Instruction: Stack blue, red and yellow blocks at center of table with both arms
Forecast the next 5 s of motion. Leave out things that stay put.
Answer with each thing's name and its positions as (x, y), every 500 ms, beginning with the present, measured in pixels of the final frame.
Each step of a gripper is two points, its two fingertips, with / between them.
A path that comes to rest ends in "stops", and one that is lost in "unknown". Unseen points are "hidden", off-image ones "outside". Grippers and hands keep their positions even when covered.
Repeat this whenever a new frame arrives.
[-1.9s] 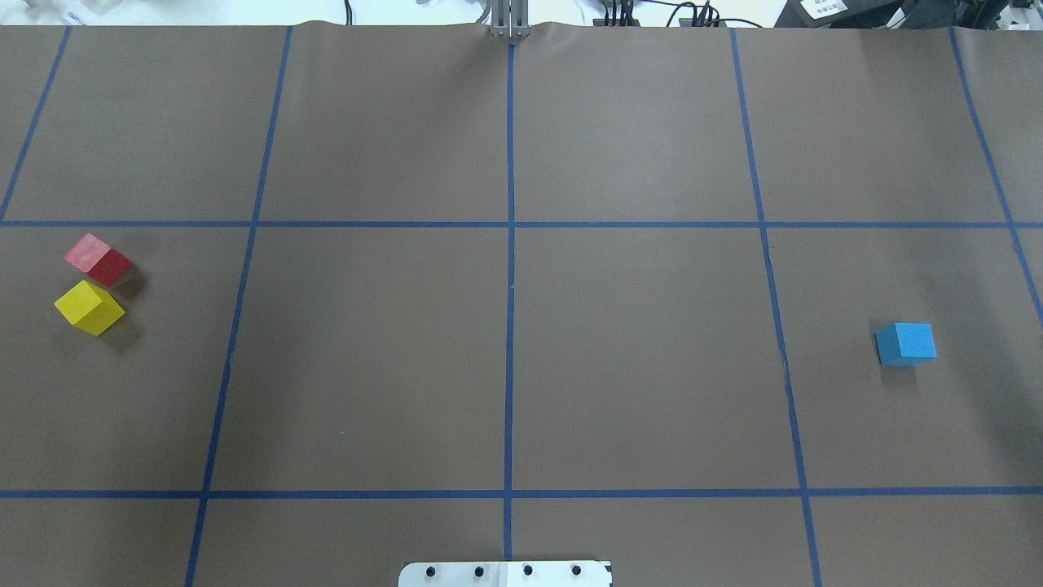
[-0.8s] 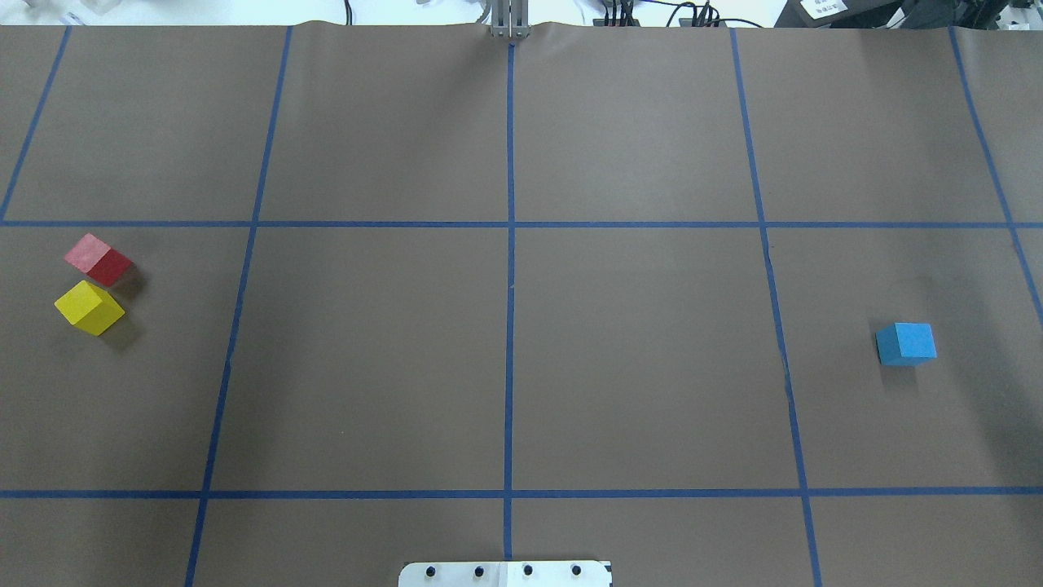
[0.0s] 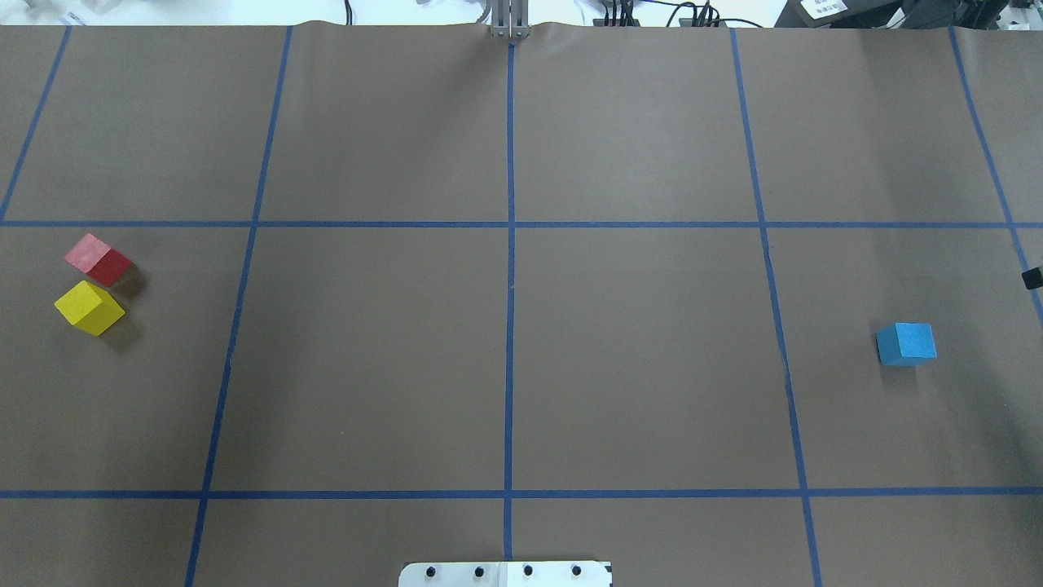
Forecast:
blue block: (906, 344) (906, 344) (906, 344) (906, 344) (906, 344) (906, 344) (805, 323) (690, 300) (575, 276) (527, 274) (519, 274)
robot's right gripper: (1027, 283)/outside (947, 316)/(1009, 319) (902, 335)/(963, 339) (885, 340)/(944, 343) (881, 341)/(936, 342) (886, 342)/(926, 343) (861, 317)/(895, 318) (719, 274)/(754, 278) (561, 267)/(597, 271) (507, 269)/(543, 271) (504, 268)/(538, 271)

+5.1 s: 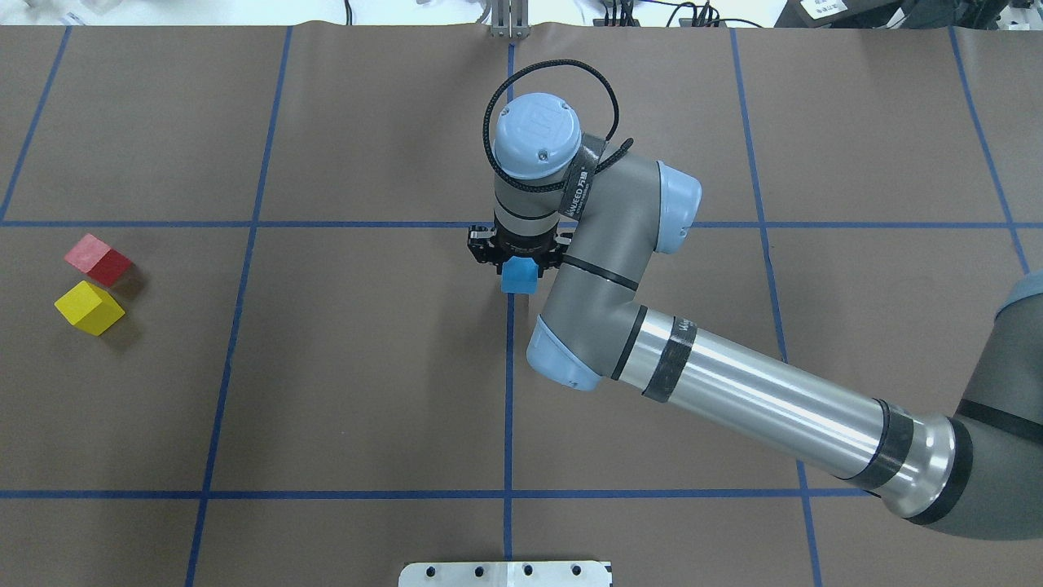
robot's left gripper: outside outside outside outside outside outside outside/(23, 257) (33, 245)/(79, 265) (62, 244)/(106, 264) (69, 247)/(114, 268) (86, 253)/(127, 273)
robot's right gripper: (503, 268)/(538, 271) (497, 270)/(531, 272) (495, 273)/(529, 275) (493, 273)/(531, 275) (480, 268)/(539, 270) (505, 250)/(566, 255) (544, 254)/(605, 260) (554, 258)/(615, 264) stops

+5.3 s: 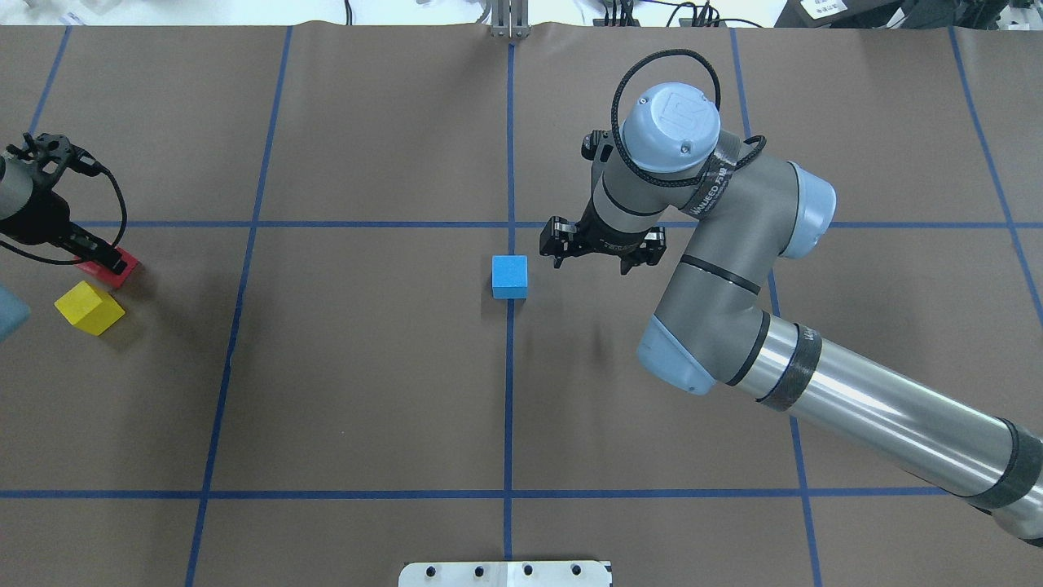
red block: (108, 264) (163, 245) (280, 217) (424, 251) (498, 258) (503, 259) stops
robot's left gripper: (97, 259)/(125, 272) (141, 238)/(169, 246) (254, 217)/(289, 218) (413, 253)/(450, 250) (483, 261)/(519, 257) (489, 264)/(525, 261) stops
robot's right gripper: (560, 262)/(620, 268) (579, 260)/(640, 266) (706, 244)/(767, 246) (855, 233)/(913, 228) (892, 231)/(950, 226) stops

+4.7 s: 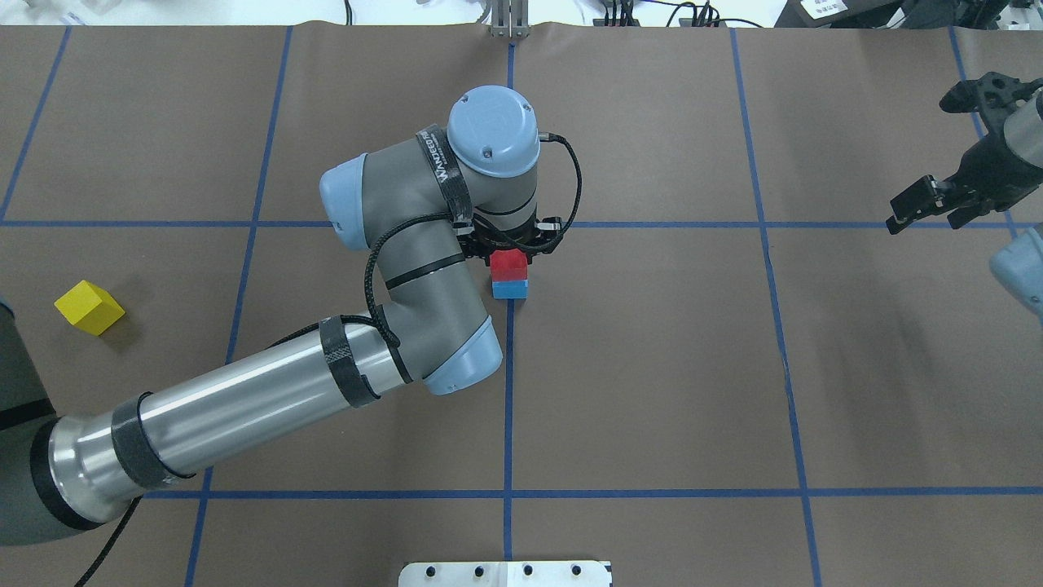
robot's left gripper: (493, 262)/(528, 260) (494, 263)/(529, 262) (494, 264)/(529, 263) (493, 264)/(529, 262) (483, 261)/(545, 258) (438, 247)/(504, 247) (211, 266)/(276, 276) (44, 281)/(89, 309) (31, 287)/(70, 318) (56, 276)/(92, 307) (61, 271)/(98, 301)

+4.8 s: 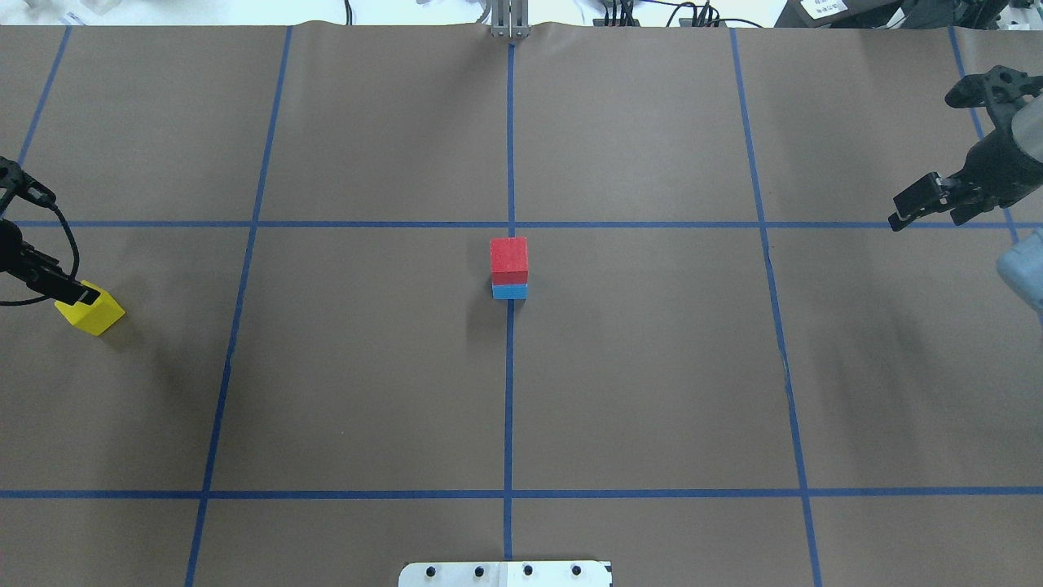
yellow block: (90, 307) (90, 307) (90, 307) (98, 302) (125, 285) (233, 270) (412, 251) (502, 239) stops
robot's left gripper: (60, 271)/(97, 301) (66, 276)/(102, 307) (72, 287)/(108, 317) (74, 293)/(109, 322) (88, 298)/(110, 315) (189, 256)/(218, 267) (394, 253)/(432, 252) (486, 242)/(524, 239) (498, 236)/(535, 233) (490, 240)/(527, 237) (490, 239)/(528, 236)

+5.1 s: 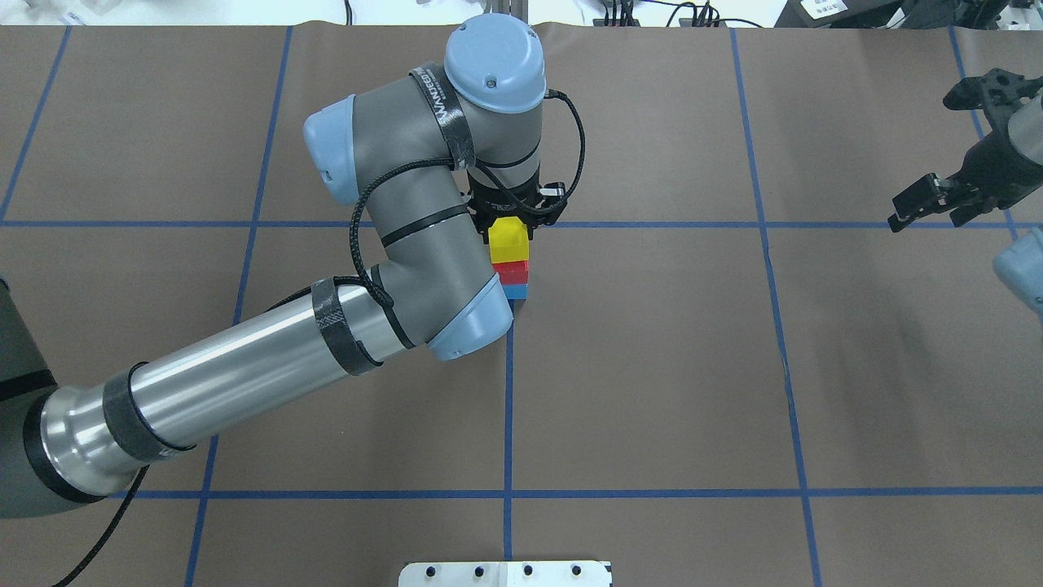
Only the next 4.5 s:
robot's left gripper: (491, 239)/(528, 236) (491, 240)/(528, 237) (490, 240)/(527, 237) (492, 239)/(529, 236) (491, 240)/(528, 237) (489, 240)/(530, 237) (478, 240)/(542, 235) (474, 238)/(541, 232) (325, 251)/(396, 256) (80, 231)/(145, 249)

